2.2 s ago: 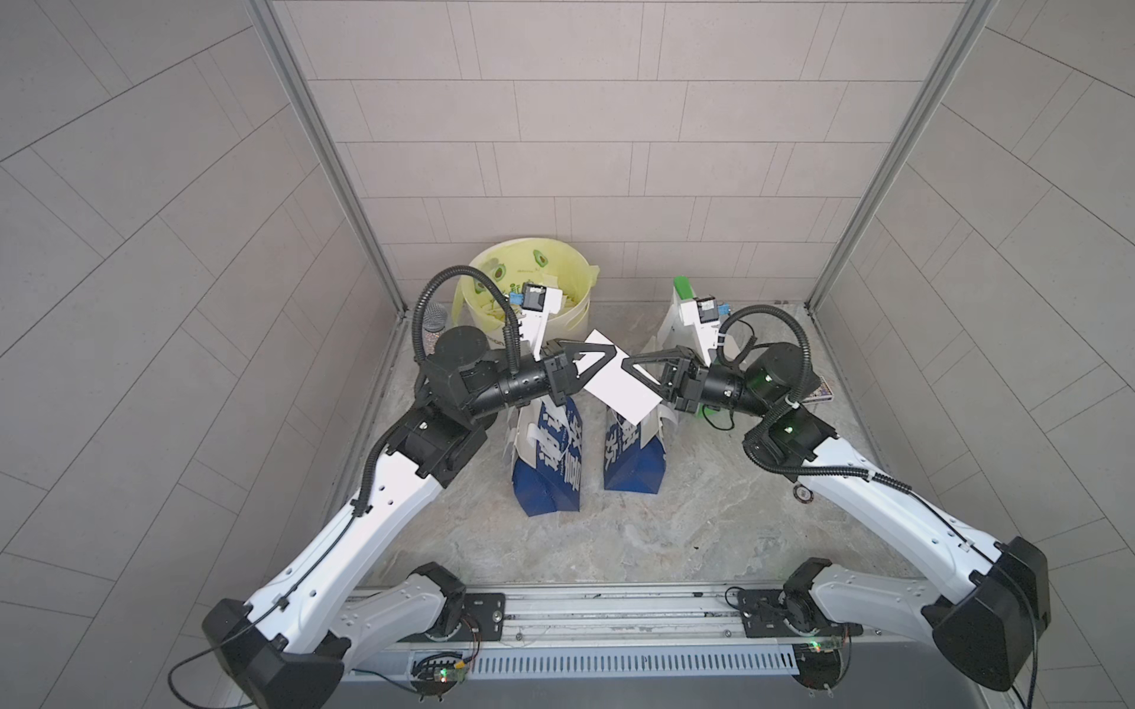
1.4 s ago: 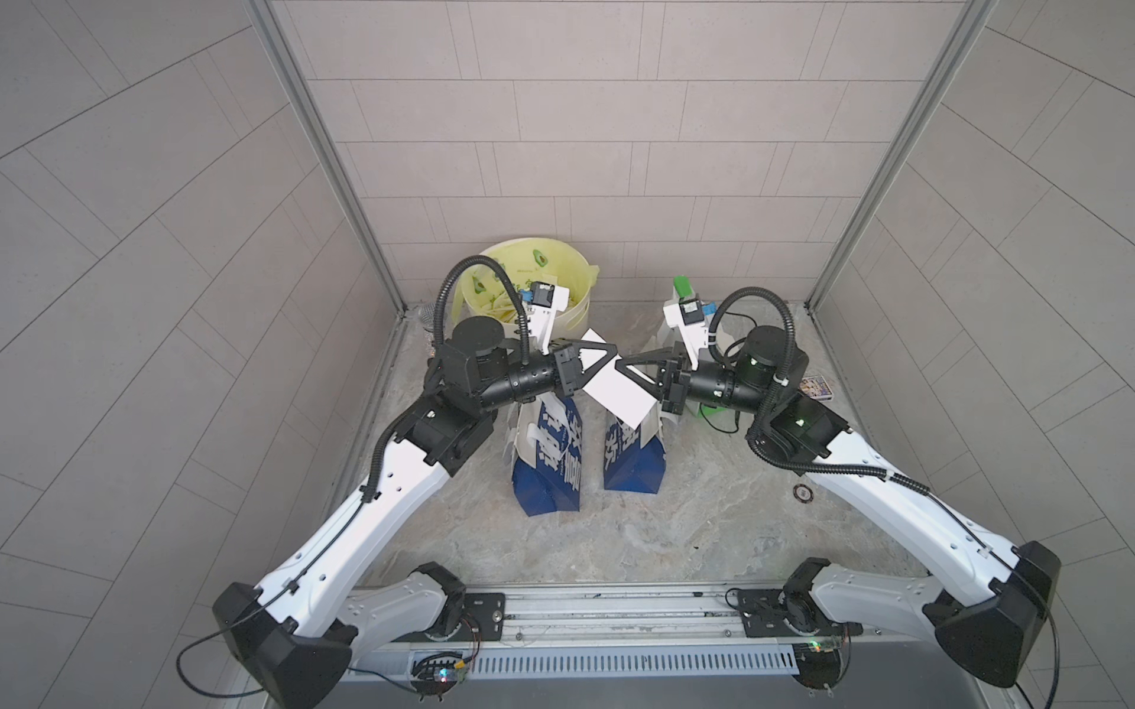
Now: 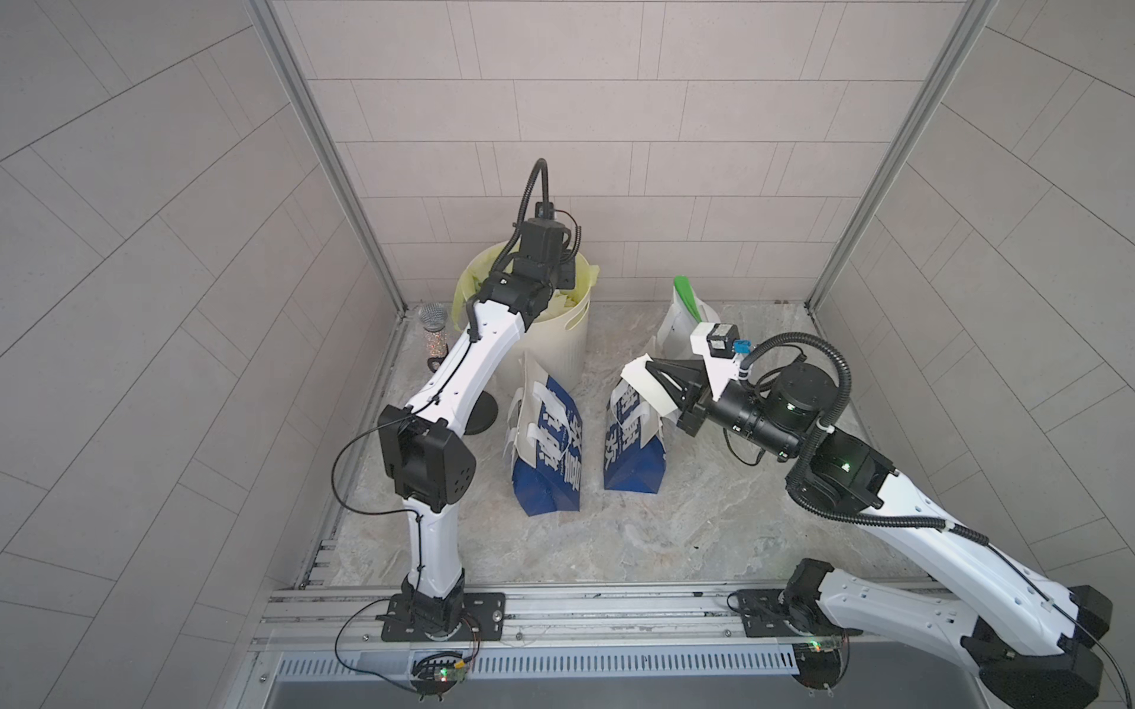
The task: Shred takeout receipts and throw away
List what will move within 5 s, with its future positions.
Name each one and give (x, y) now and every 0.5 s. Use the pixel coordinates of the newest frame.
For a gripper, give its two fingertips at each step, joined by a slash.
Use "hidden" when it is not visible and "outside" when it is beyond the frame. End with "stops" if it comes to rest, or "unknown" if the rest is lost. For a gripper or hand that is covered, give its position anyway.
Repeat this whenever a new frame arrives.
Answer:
white paper receipt: (651, 386) (651, 385) (639, 374) (628, 369) (619, 375) (619, 374) (619, 365) (621, 365) (612, 372) (612, 370) (630, 362)
left gripper: (564, 271)/(559, 271) (575, 262)/(559, 259) (594, 325)/(582, 318) (607, 362)/(601, 353) (608, 368)/(601, 354) (608, 365)/(601, 356) (607, 358)/(603, 354) (607, 356)/(603, 354) (612, 346)/(608, 337) (610, 337)/(610, 333) (593, 309)/(591, 306)
right gripper: (645, 365)/(649, 362) (645, 363)/(649, 360) (628, 355)/(632, 352) (608, 351)/(612, 347) (609, 350)/(612, 347) (610, 349)/(614, 347) (618, 355)/(629, 343) (621, 347)/(624, 344) (612, 354)/(615, 351) (612, 351)/(615, 347) (627, 339)/(630, 336)

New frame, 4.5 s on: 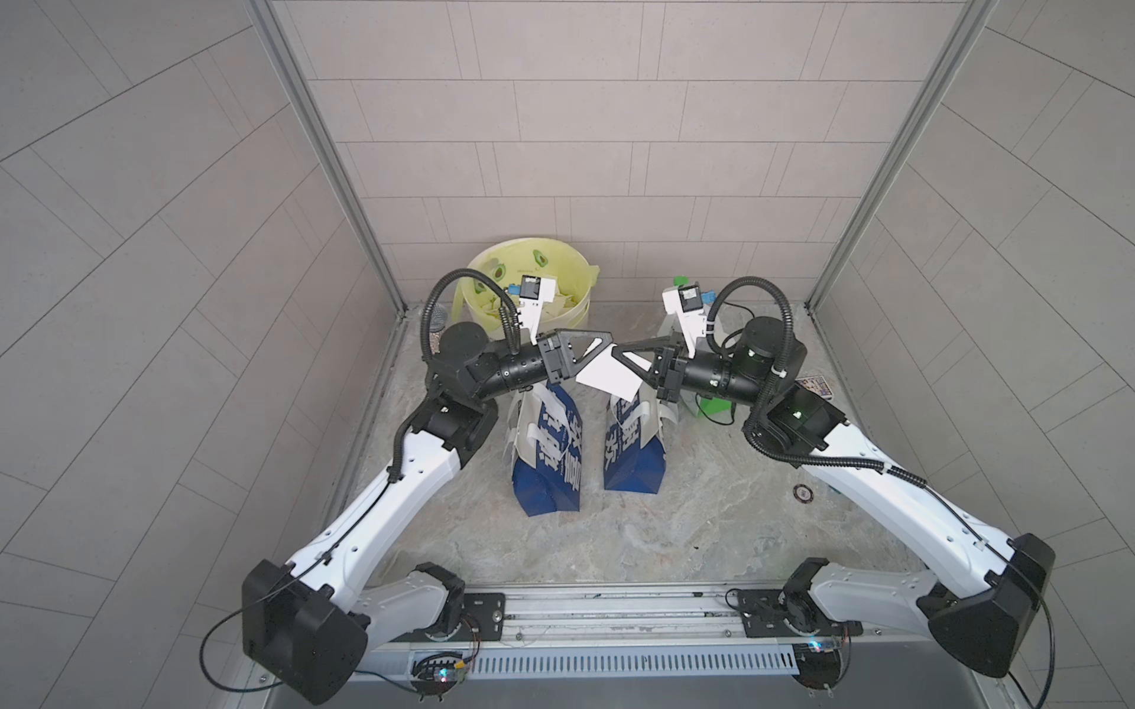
white paper receipt: (612, 370) (630, 362) (647, 353) (666, 348) (665, 346) (641, 336) (616, 315) (607, 301) (555, 277) hidden hidden
left gripper: (610, 337)/(610, 333) (593, 309)/(591, 306) (576, 281)/(572, 279) (567, 268)/(553, 266) (574, 265)/(558, 262) (599, 317)/(582, 305) (606, 325)/(594, 314) (594, 310)/(592, 308) (556, 294)/(548, 292) (567, 302)/(548, 298) (624, 307)/(612, 301)
right gripper: (612, 351)/(615, 347) (627, 339)/(630, 336) (641, 327)/(645, 324) (663, 320)/(667, 316) (663, 319)/(666, 316) (640, 309)/(644, 306) (617, 296)/(625, 290) (617, 300)/(631, 287) (687, 318)/(712, 309) (708, 334)/(732, 329) (704, 339)/(720, 333)

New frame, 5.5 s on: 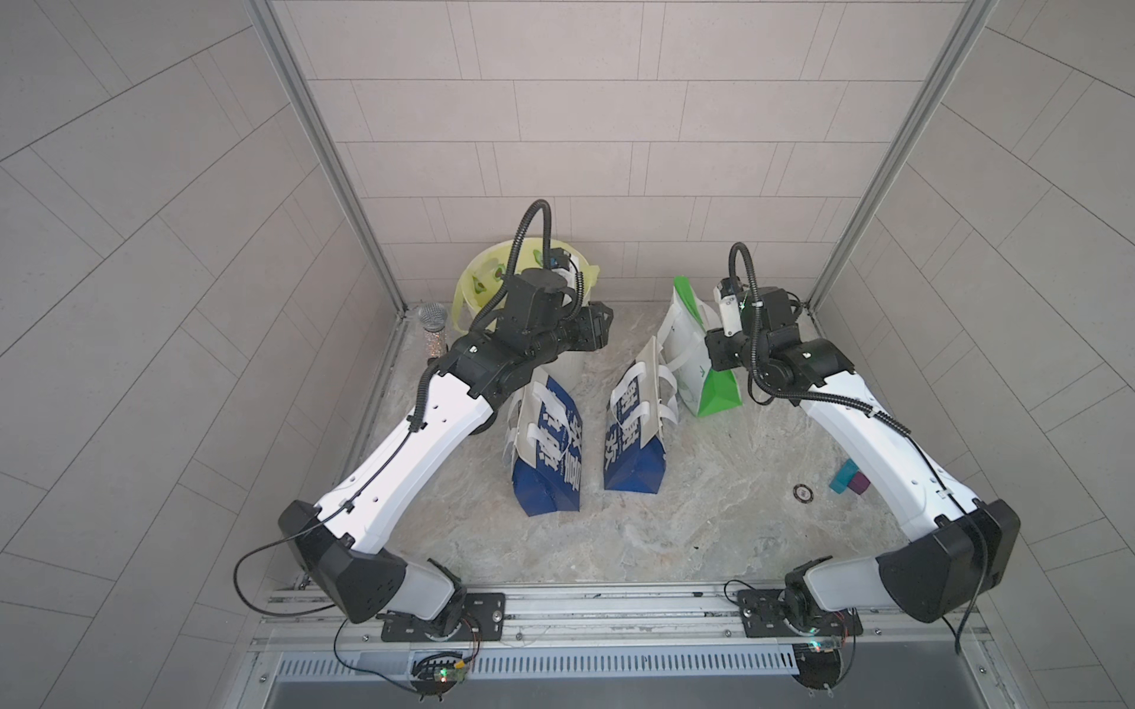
green and white takeout bag: (697, 353) (698, 353) (710, 381) (712, 402) (707, 404) (704, 406) (704, 406) (704, 404) (708, 399) stops
left gripper: (614, 317)/(603, 312) (620, 311)/(610, 308) (636, 312)/(627, 307) (661, 329)/(651, 324) (705, 360)/(687, 356) (731, 380)/(711, 376) (731, 381)/(716, 378) (724, 375)/(718, 373) (719, 363)/(715, 361) (714, 349)/(710, 347) (713, 347)/(709, 346)
right gripper: (706, 339)/(718, 333) (703, 343)/(711, 339) (724, 378)/(729, 374) (759, 401)/(766, 401) (796, 400)/(805, 405) (822, 402)/(832, 410) (829, 409)/(838, 415) (811, 410)/(824, 415) (774, 407)/(789, 419) (744, 406)/(755, 436) (748, 386)/(750, 416)

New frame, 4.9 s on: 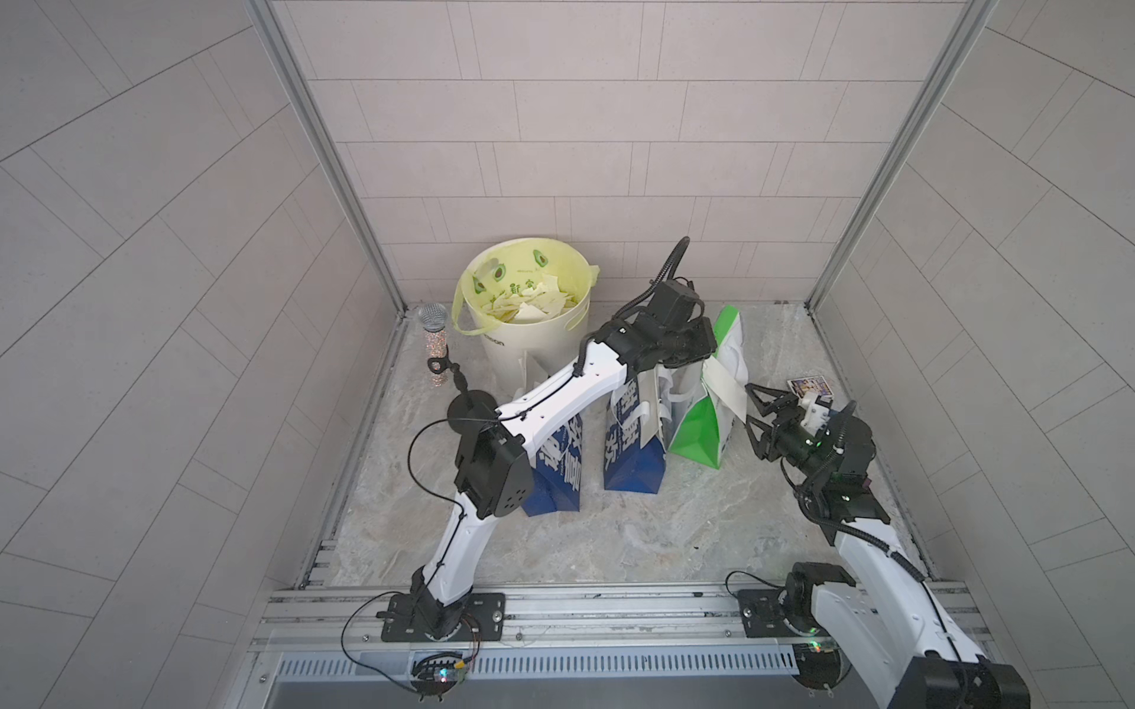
long white paper receipt: (725, 390) (729, 389) (734, 387) (733, 393) (731, 402) (734, 406) (734, 404) (744, 386) (755, 375) (757, 366) (740, 353)
left gripper: (713, 347)/(709, 346) (713, 347)/(709, 346) (716, 345)/(711, 344) (721, 340)/(713, 337) (724, 339)/(712, 335) (706, 338)/(692, 335) (703, 358)/(690, 354) (702, 360)/(694, 358) (694, 348)/(686, 346) (672, 310)/(656, 307) (665, 306)/(650, 302)
right gripper: (747, 386)/(748, 420) (752, 383)/(756, 399) (751, 389)/(756, 393) (746, 400)/(751, 403) (745, 409)/(748, 412) (745, 413)/(749, 416) (748, 410)/(751, 412) (761, 388)/(765, 387) (774, 379)/(777, 377) (776, 369)/(779, 367) (758, 355)/(763, 353)

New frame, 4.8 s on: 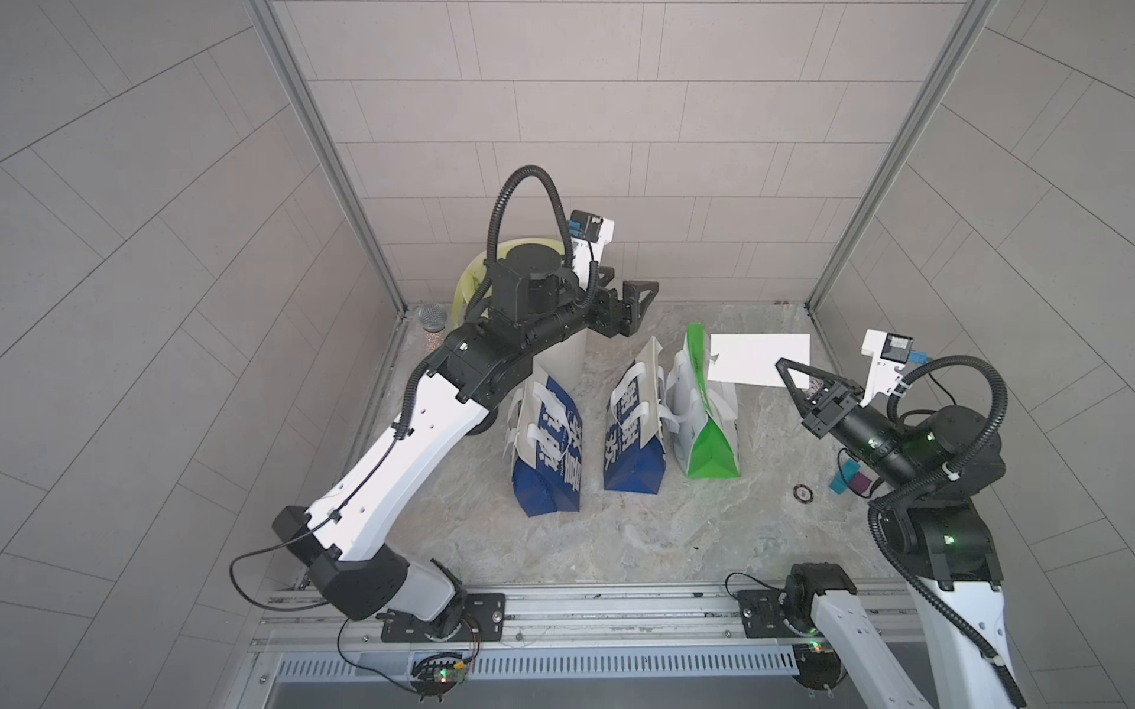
long white paper receipt: (759, 360) (711, 342) (701, 342) (694, 342) (685, 366) (683, 383) (683, 389) (687, 385) (700, 373) (717, 363) (709, 362)
left gripper: (658, 287)/(638, 284) (676, 335)/(667, 330) (677, 326)/(674, 323) (673, 328)/(670, 324) (668, 351)/(664, 347) (670, 366)/(667, 362) (674, 366)/(670, 362) (674, 357)/(671, 354) (658, 331)/(655, 329) (596, 267)/(592, 265) (566, 261)/(556, 259)
right gripper: (777, 363)/(780, 362) (731, 342)/(736, 340) (725, 342)/(731, 340) (715, 346)/(720, 343) (692, 360)/(697, 357) (683, 369)/(687, 366) (681, 373)/(685, 370) (686, 370)/(689, 367) (700, 359)/(704, 357) (717, 349)/(722, 345) (709, 347)/(714, 344)

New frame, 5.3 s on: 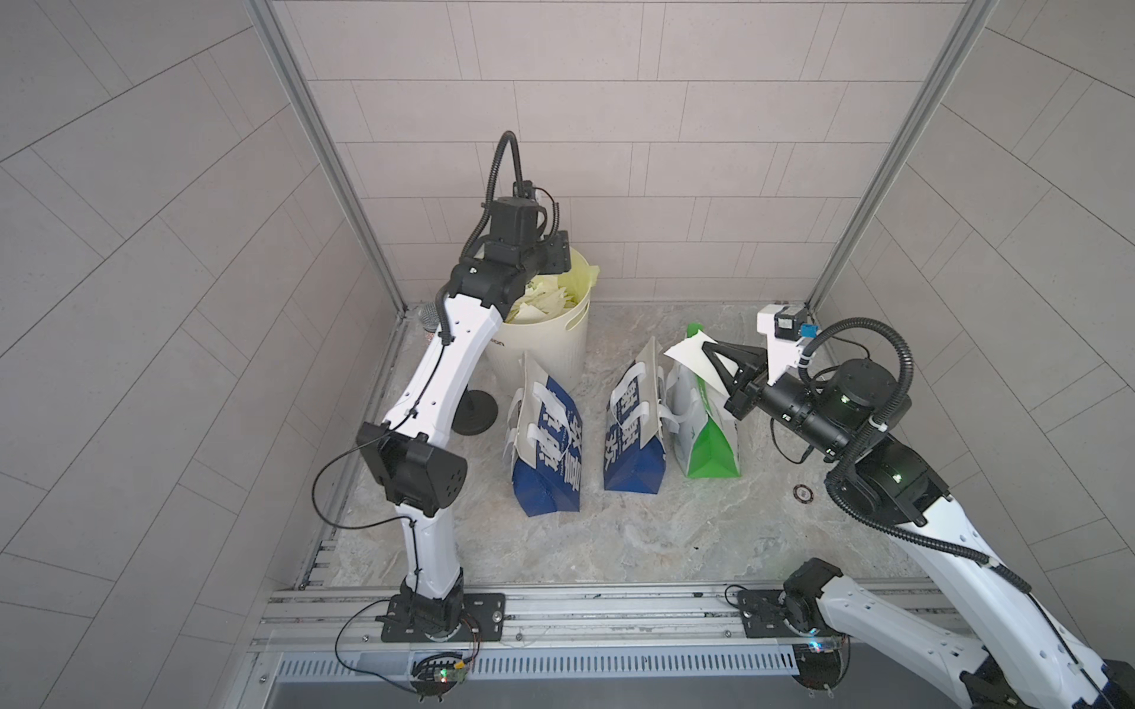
long white paper receipt: (704, 362) (679, 363) (662, 361) (659, 358) (661, 360) (653, 364) (641, 364) (638, 361) (643, 358) (657, 362) (667, 355)
left gripper: (567, 246)/(551, 245) (608, 310)/(588, 299) (634, 341)/(623, 333) (640, 346)/(637, 340) (640, 348)/(637, 343) (642, 344)/(638, 335) (646, 334)/(644, 328) (649, 331)/(645, 328) (653, 331)/(650, 328) (640, 341)/(638, 338) (598, 290)/(595, 286)
right gripper: (702, 346)/(708, 344) (676, 346)/(681, 344) (658, 345)/(662, 342) (655, 351)/(659, 347) (662, 350)/(666, 347) (656, 352)/(661, 349) (646, 351)/(650, 348) (644, 346)/(647, 345) (648, 344)/(652, 342) (648, 350)/(651, 348) (657, 341)/(662, 339)

